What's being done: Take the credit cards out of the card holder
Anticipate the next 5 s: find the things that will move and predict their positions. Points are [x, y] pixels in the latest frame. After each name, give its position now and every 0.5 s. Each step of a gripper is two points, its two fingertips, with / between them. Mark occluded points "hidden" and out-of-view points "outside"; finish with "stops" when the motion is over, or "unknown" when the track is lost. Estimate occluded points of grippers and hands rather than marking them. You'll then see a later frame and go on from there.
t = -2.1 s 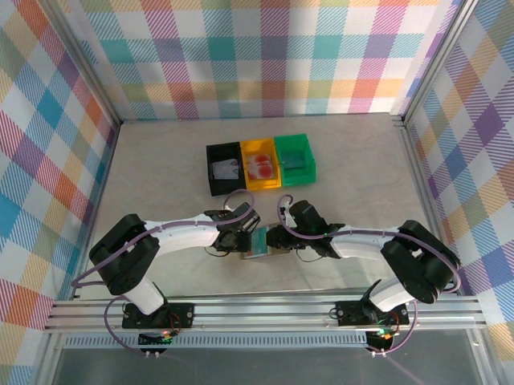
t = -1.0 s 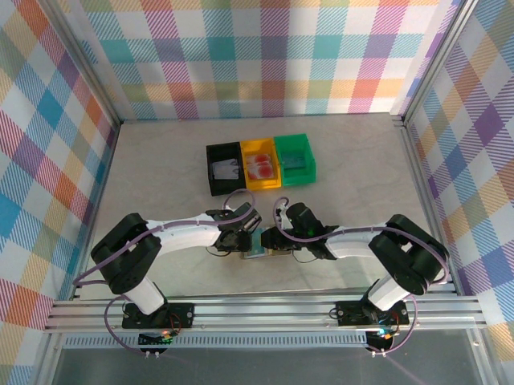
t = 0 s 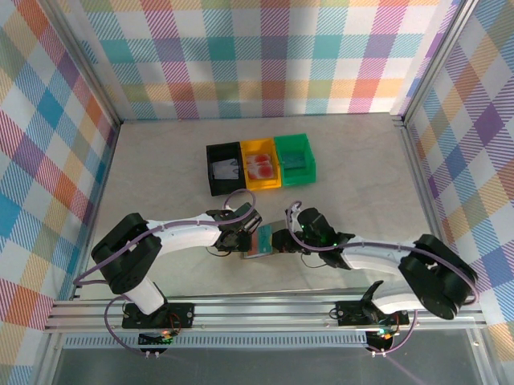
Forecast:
grey card holder: [265, 240] [265, 240] [268, 240] [274, 241] stops
teal credit card: [265, 240] [286, 226] [305, 191] [296, 166] hidden hidden [289, 160] hidden hidden hidden hidden
robot's left gripper: [230, 247]/[244, 247] [231, 245]/[246, 245] [234, 244]/[249, 244] [238, 245]/[253, 245] stops
robot's right gripper: [270, 240]/[270, 240] [292, 228]/[293, 228] [312, 192]/[313, 193] [307, 168]/[307, 168] [295, 157]/[295, 157] [298, 157]/[299, 158] [301, 156]/[301, 157] [297, 162]/[297, 163] [296, 163]/[296, 163] [295, 166]/[295, 167] [293, 160]/[295, 172]

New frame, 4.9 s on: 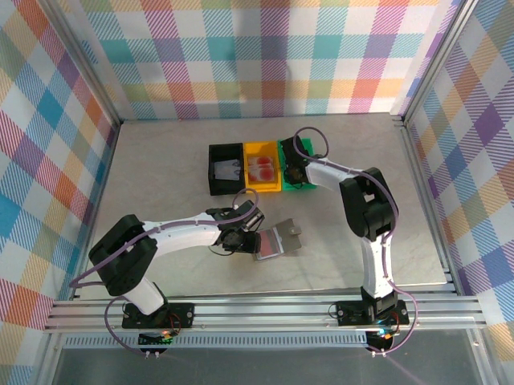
robot's left gripper: [240, 246]/[255, 247] [240, 245]/[255, 246] [237, 248]/[252, 249] [240, 247]/[255, 247] [241, 249]/[255, 248] [240, 250]/[255, 249] [240, 251]/[255, 250] [240, 250]/[255, 250] [239, 248]/[254, 248] [240, 248]/[255, 248] [230, 249]/[245, 248]
robot's right gripper: [293, 162]/[295, 172] [290, 150]/[294, 167] [288, 140]/[296, 153] [269, 225]/[280, 228] [268, 240]/[276, 241] [270, 241]/[278, 242] [270, 241]/[275, 242] [274, 241]/[275, 241] [281, 238]/[282, 238] [278, 239]/[290, 241] [268, 233]/[288, 236]

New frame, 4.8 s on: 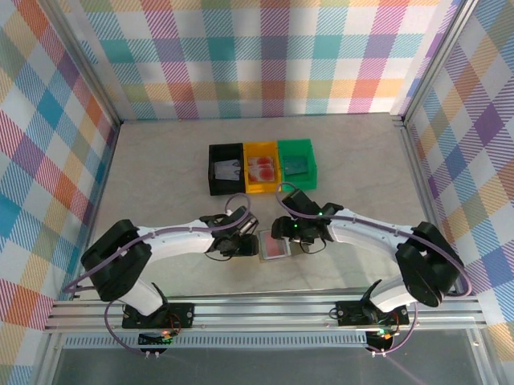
grey card holder: [282, 243] [282, 243] [283, 243] [283, 243] [285, 242] [290, 241] [291, 241] stops
robot's left gripper: [237, 249]/[253, 248] [224, 242]/[240, 241] [219, 244]/[236, 242] [218, 245]/[235, 244] stops
robot's right gripper: [276, 234]/[293, 237] [264, 237]/[285, 238] [266, 243]/[286, 242] [264, 244]/[284, 242] [267, 244]/[282, 243] [272, 243]/[282, 242] [274, 241]/[284, 240] [274, 242]/[288, 241] [274, 244]/[286, 242] [276, 243]/[285, 242] [280, 242]/[285, 242]

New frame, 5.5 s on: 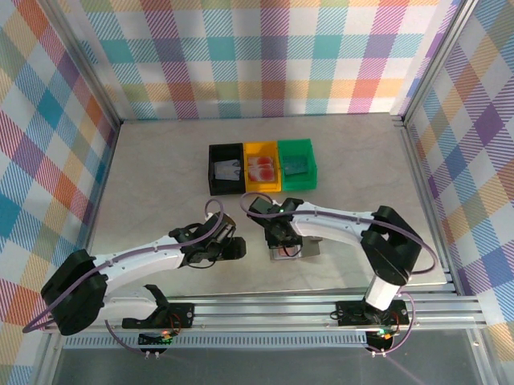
robot's left gripper: [225, 249]/[241, 248] [233, 248]/[249, 247] [235, 248]/[251, 247] [236, 247]/[252, 246] [241, 245]/[257, 244] [262, 240]/[278, 240] [266, 251]/[283, 251] [266, 252]/[283, 252] stops
robot's right gripper: [281, 241]/[285, 240] [291, 240]/[295, 240] [302, 241]/[306, 242] [315, 245]/[320, 246] [321, 246]/[329, 248] [300, 242]/[306, 244] stops

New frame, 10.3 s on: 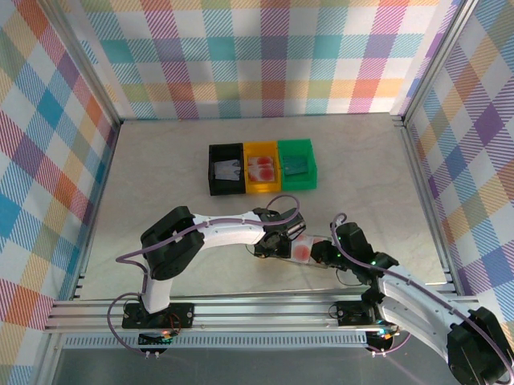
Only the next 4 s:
robot's left gripper: [266, 254]/[283, 256] [267, 253]/[284, 255] [270, 254]/[287, 257] [273, 254]/[291, 257] stops

